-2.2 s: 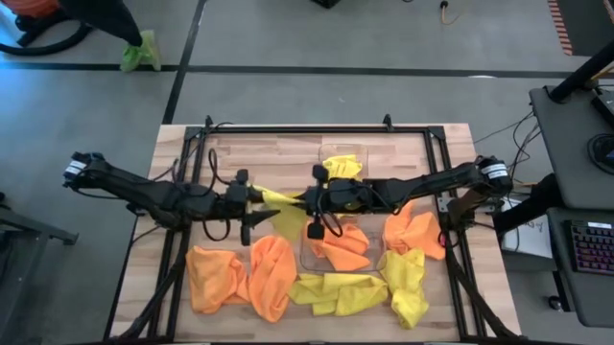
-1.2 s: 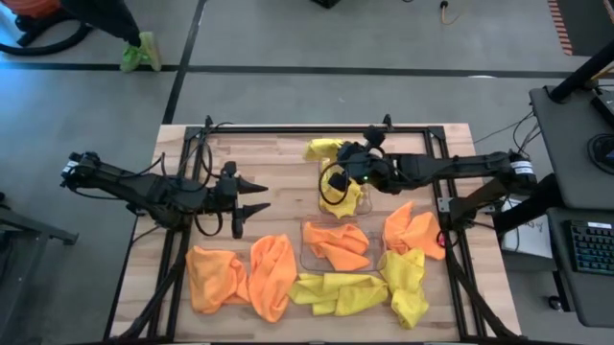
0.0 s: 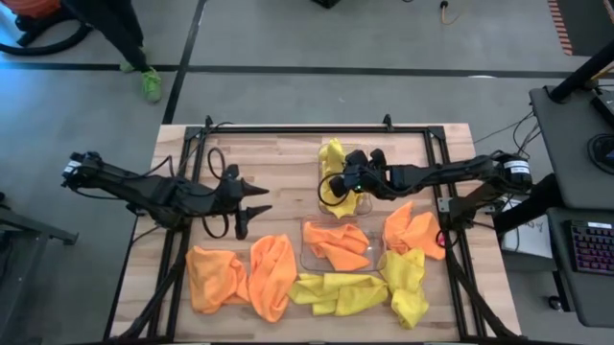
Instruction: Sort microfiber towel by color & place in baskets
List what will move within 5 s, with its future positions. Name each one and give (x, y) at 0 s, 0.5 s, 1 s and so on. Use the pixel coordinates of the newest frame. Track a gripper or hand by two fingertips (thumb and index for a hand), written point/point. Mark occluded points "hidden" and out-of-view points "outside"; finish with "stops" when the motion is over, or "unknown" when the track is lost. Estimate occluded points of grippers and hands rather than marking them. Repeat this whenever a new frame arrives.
hand on the left: outside (91, 23)/(85, 31) outside outside outside outside outside (329, 21)/(322, 39) (290, 12)/(289, 22) (293, 3)/(291, 10) (296, 2)/(297, 10)
hand on the right: outside outside outside outside outside (369, 12)/(374, 23) (373, 19)/(377, 29) (379, 30)/(382, 38) (378, 7)/(376, 16) outside outside
robot's left gripper: (269, 192)/(272, 205) (270, 193)/(273, 206) (270, 193)/(273, 206) (270, 193)/(273, 206) (270, 194)/(273, 207) (265, 197)/(269, 209) (264, 224)/(266, 236) (259, 252)/(259, 264) (261, 258)/(261, 270) (265, 259)/(265, 271) (266, 264)/(266, 266)
robot's right gripper: (343, 163)/(343, 163) (342, 169)/(342, 169) (340, 173)/(340, 173) (340, 172)/(340, 172) (335, 175)/(343, 169) (335, 177)/(347, 167) (336, 182)/(348, 170) (339, 192)/(349, 178) (340, 209)/(349, 195) stops

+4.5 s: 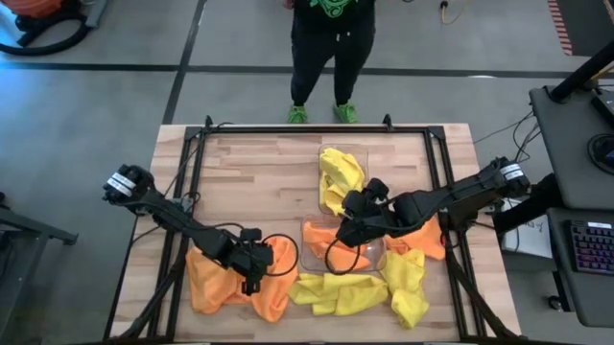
orange microfiber towel: (272, 276) (272, 275) (271, 266) (271, 247) (277, 244) (280, 247) (283, 244) (300, 230) (339, 227) (337, 241) (336, 245)
hand on the right: outside outside (366, 1)/(361, 10) (339, 2)/(333, 12) (326, 7)/(317, 19) (324, 11)/(314, 26) stops
robot's left gripper: (265, 259)/(265, 271) (266, 264)/(266, 266) (265, 256)/(265, 256) (262, 235)/(262, 235) (268, 227)/(268, 227) (275, 232)/(275, 232) (272, 224)/(273, 230) (262, 214)/(264, 229) stops
robot's right gripper: (340, 213)/(349, 199) (339, 209)/(349, 195) (330, 219)/(338, 203) (306, 244)/(308, 223) (292, 244)/(294, 220) (282, 246)/(282, 227) (283, 236)/(283, 235) (312, 223)/(312, 223) (349, 216)/(349, 216) (353, 238)/(353, 238) (348, 248)/(348, 248)

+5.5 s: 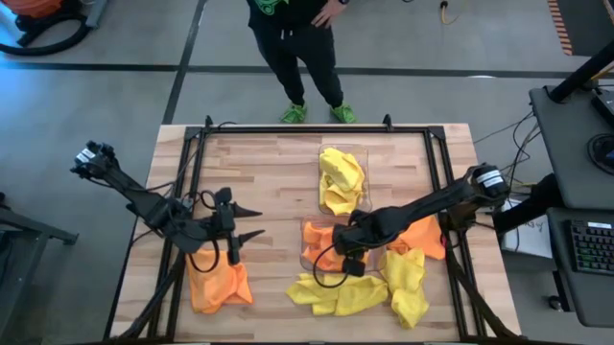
hand on the left: outside outside outside outside outside (304, 2)/(308, 11) (317, 2)/(321, 12) (323, 1)/(328, 10) outside outside outside
hand on the right: (322, 10)/(312, 24) (322, 10)/(312, 24) (323, 10)/(312, 24) (326, 9)/(315, 23) (343, 7)/(333, 19) (371, 4)/(363, 15) (396, 3)/(388, 13) (400, 5)/(392, 16) (380, 8)/(370, 18) (326, 20)/(314, 28) (267, 37)/(253, 39)
robot's right gripper: (346, 250)/(347, 246) (350, 250)/(352, 235) (347, 243)/(348, 237) (342, 249)/(342, 249) (341, 247)/(341, 247) (345, 246)/(346, 241) (354, 227)/(353, 217) (391, 228)/(394, 219) (407, 241)/(411, 227) (413, 244)/(416, 231) (410, 257)/(414, 244)

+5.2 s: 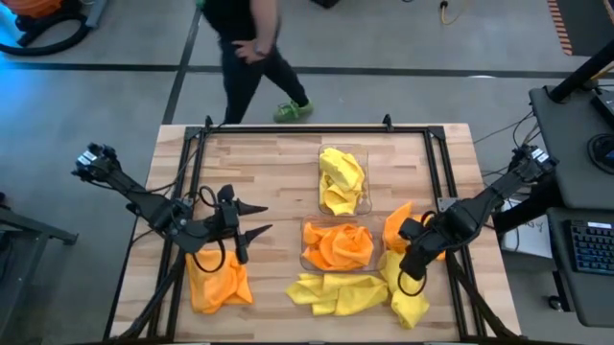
yellow microfiber towel: (405, 286) (405, 286) (405, 286) (406, 281) (406, 272) (395, 232) (384, 197) (378, 189) (358, 169) (347, 168) (339, 173)
hand on the left: outside outside (128, 4)/(124, 11) (194, 14)/(189, 25) (255, 23)/(249, 38) outside outside outside outside outside outside
hand on the right: (247, 43)/(233, 43) (190, 45)/(177, 46) (255, 8)/(261, 16) outside outside outside (516, 7)/(518, 16) (531, 25)/(521, 37) outside outside outside
robot's left gripper: (268, 209)/(272, 224) (270, 211)/(275, 226) (271, 203)/(276, 219) (271, 203)/(276, 218) (271, 202)/(276, 217) (272, 203)/(276, 218) (273, 202)/(278, 217) (274, 193)/(280, 208) stops
robot's right gripper: (410, 264)/(417, 254) (413, 274)/(421, 264) (412, 278)/(423, 267) (415, 275)/(416, 274) (414, 265)/(414, 265) (395, 223)/(395, 223) (407, 179)/(407, 179) (381, 164)/(381, 164) (365, 134)/(365, 134) (338, 146)/(338, 146) (343, 144)/(343, 144)

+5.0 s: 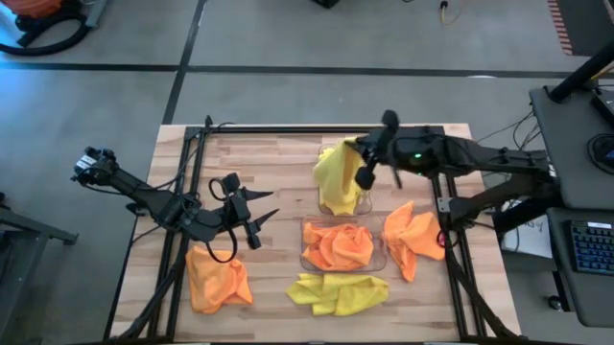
yellow microfiber towel: (339, 173) (342, 178) (336, 183) (334, 185) (335, 187) (337, 190) stops
hand on the right: outside outside outside outside outside outside (559, 13)/(557, 22) (481, 5)/(485, 11) outside outside outside
robot's left gripper: (273, 193)/(279, 208) (273, 193)/(279, 208) (274, 193)/(279, 208) (275, 195)/(281, 209) (276, 196)/(282, 210) (276, 196)/(281, 210) (276, 196)/(281, 210) (276, 196)/(281, 210) (276, 196)/(281, 210) (276, 196)/(281, 210) (265, 180)/(272, 194)
robot's right gripper: (346, 142)/(346, 142) (354, 143)/(354, 143) (337, 160)/(337, 160) (332, 180)/(332, 180) (327, 190)/(327, 190) (331, 194)/(331, 194) (330, 192)/(330, 192) (343, 195)/(347, 188) (336, 186)/(339, 178) (334, 182)/(334, 182) (334, 178)/(334, 178)

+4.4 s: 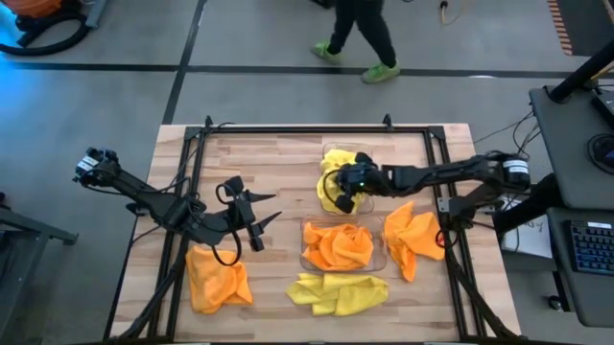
robot's left gripper: (276, 196)/(281, 210) (270, 186)/(277, 200) (265, 191)/(271, 205) (269, 199)/(274, 213) (270, 200)/(275, 214) (270, 199)/(276, 213) (270, 199)/(275, 213) (271, 199)/(276, 213) (288, 213)/(290, 227) (306, 199)/(307, 212) (307, 187)/(307, 188)
robot's right gripper: (335, 180)/(335, 179) (334, 180)/(334, 180) (336, 175)/(336, 175) (341, 174)/(341, 174) (343, 174)/(343, 174) (332, 174)/(335, 169) (329, 184)/(329, 182) (329, 180)/(330, 177) (335, 173)/(337, 169) (343, 168)/(343, 167) (349, 165)/(349, 165)

